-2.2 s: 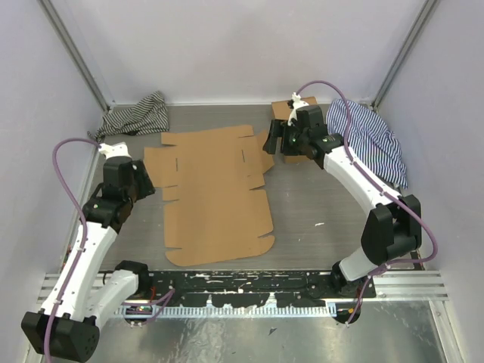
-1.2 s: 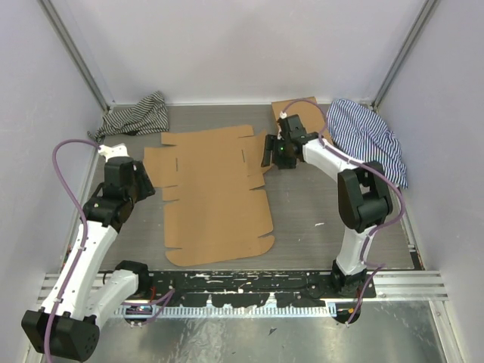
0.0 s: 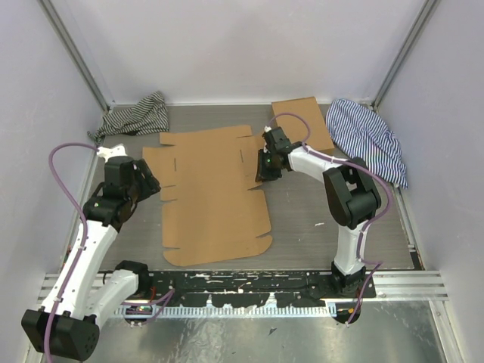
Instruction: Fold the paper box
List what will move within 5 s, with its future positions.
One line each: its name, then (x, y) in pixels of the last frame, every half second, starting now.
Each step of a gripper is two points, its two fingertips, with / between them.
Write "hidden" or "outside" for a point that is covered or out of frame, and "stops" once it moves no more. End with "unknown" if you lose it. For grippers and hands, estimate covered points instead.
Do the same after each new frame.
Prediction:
flat cardboard box blank: (212, 194) (214, 194) (225, 194) stops
robot's left gripper: (140, 189)/(156, 181) (149, 194)/(163, 185) (163, 197)/(176, 188) (171, 196)/(183, 188) (173, 195)/(185, 188) (170, 188)/(182, 180) (170, 198)/(181, 190) (171, 199)/(182, 191) (172, 198)/(182, 190) stops
robot's right gripper: (256, 181)/(260, 181) (258, 179)/(258, 179) (266, 176)/(266, 176) (268, 177)/(268, 177) (269, 172)/(269, 172) (267, 170)/(267, 170) (265, 166)/(265, 166) stops

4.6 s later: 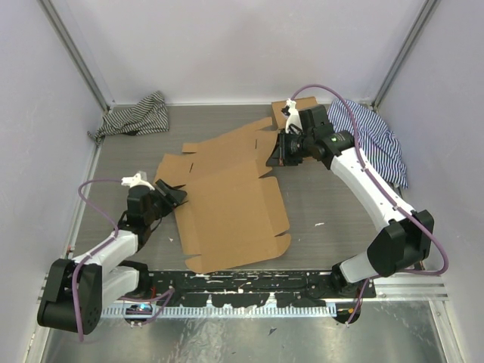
robot's left gripper: (174, 200)/(184, 191) (174, 201)/(184, 192) (172, 198)/(180, 191) (172, 204)/(181, 196) (174, 204)/(183, 196) (164, 203)/(174, 194) (168, 213)/(178, 203) (176, 205)/(186, 197) (179, 199)/(187, 192) (183, 190)/(191, 183) (195, 187)/(203, 182)
robot's right gripper: (268, 164)/(268, 164) (267, 164)/(267, 164) (267, 164)/(267, 164) (267, 162)/(267, 162) (267, 162)/(267, 162) (265, 181)/(275, 182) (258, 189)/(258, 189) (250, 194)/(250, 194) (248, 194)/(248, 194) (244, 193)/(244, 193) (232, 193)/(232, 193)

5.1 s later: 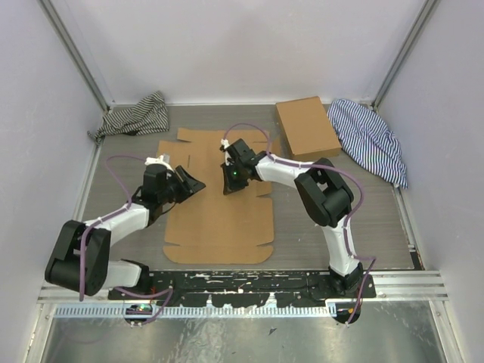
flat cardboard box blank: (220, 194) (219, 194) (217, 194) (216, 194) (216, 194) (216, 194) (214, 197) (215, 197) (215, 196) (213, 195) (209, 203)
robot's left gripper: (196, 190)/(204, 184) (177, 182)/(188, 175) (163, 192)/(174, 185) (164, 196)/(174, 190) (169, 193)/(170, 193) (173, 189)/(173, 189) (180, 197)/(180, 197) (185, 196)/(190, 194) (185, 190)/(190, 187) (187, 190)/(190, 189) (181, 202)/(184, 200)
robot's right gripper: (225, 194)/(225, 194) (224, 195)/(224, 195) (222, 195)/(222, 195) (222, 195)/(222, 195) (222, 195)/(222, 195) (222, 195)/(222, 195) (221, 196)/(221, 196) (220, 197)/(220, 197) (220, 197)/(220, 197) (220, 197)/(220, 197) (245, 190)/(255, 189)

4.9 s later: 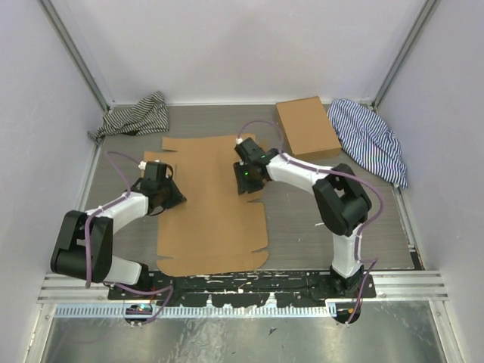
robot's left gripper: (182, 200)/(184, 199) (181, 204)/(184, 202) (181, 204)/(184, 202) (182, 204)/(185, 202) (179, 201)/(183, 199) (166, 165)/(175, 160) (157, 150)/(169, 142) (155, 141)/(166, 133) (160, 145)/(170, 137) stops
robot's right gripper: (241, 193)/(249, 191) (252, 192)/(265, 191) (237, 193)/(248, 192) (229, 196)/(240, 194) (230, 187)/(241, 185) (241, 137)/(255, 137) (239, 141)/(255, 141) (240, 135)/(257, 136) (237, 135)/(253, 135) stops

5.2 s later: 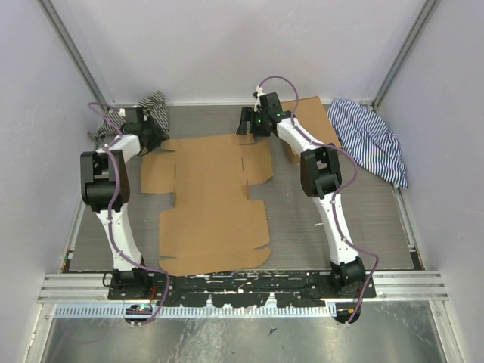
robot's left gripper: (161, 143)/(168, 136) (174, 137)/(180, 131) (185, 141)/(190, 137) (185, 142)/(190, 137) (184, 142)/(189, 138) (184, 142)/(189, 138) (184, 144)/(189, 139) (183, 151)/(189, 146) (172, 147)/(179, 142) (168, 148)/(175, 143) (166, 149)/(173, 144)
robot's right gripper: (237, 134)/(252, 135) (237, 134)/(252, 135) (237, 134)/(252, 135) (237, 137)/(251, 138) (237, 136)/(250, 138) (223, 135)/(236, 136) (218, 144)/(231, 145) (222, 143)/(236, 143) (233, 133)/(249, 132) (234, 133)/(246, 133) (238, 139)/(239, 139)

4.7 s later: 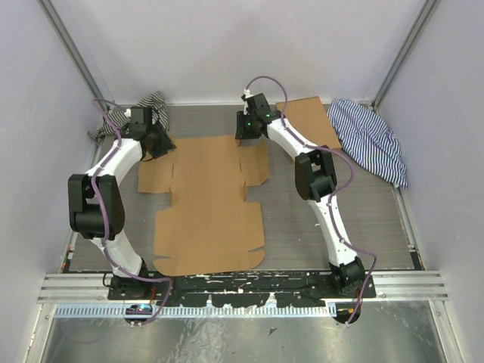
flat cardboard box blank: (206, 204) (210, 204) (212, 201) (213, 210) (213, 214) (213, 214) (212, 213) (209, 212) (210, 212) (217, 214) (225, 215)
robot's left gripper: (167, 151)/(174, 146) (166, 148)/(174, 144) (168, 128)/(178, 124) (176, 118)/(190, 117) (198, 131)/(207, 132) (203, 146)/(211, 146) (212, 159)/(213, 159) (205, 156)/(205, 156) (194, 149)/(194, 149) (196, 152)/(196, 152) (195, 160)/(195, 160)
robot's right gripper: (236, 138)/(242, 138) (240, 139)/(240, 139) (239, 124)/(239, 124) (243, 146)/(243, 146) (246, 152)/(247, 152) (245, 153)/(245, 153) (240, 159)/(250, 154) (247, 153)/(268, 147) (273, 136)/(292, 136) (261, 147)/(274, 147) (261, 140)/(274, 140)

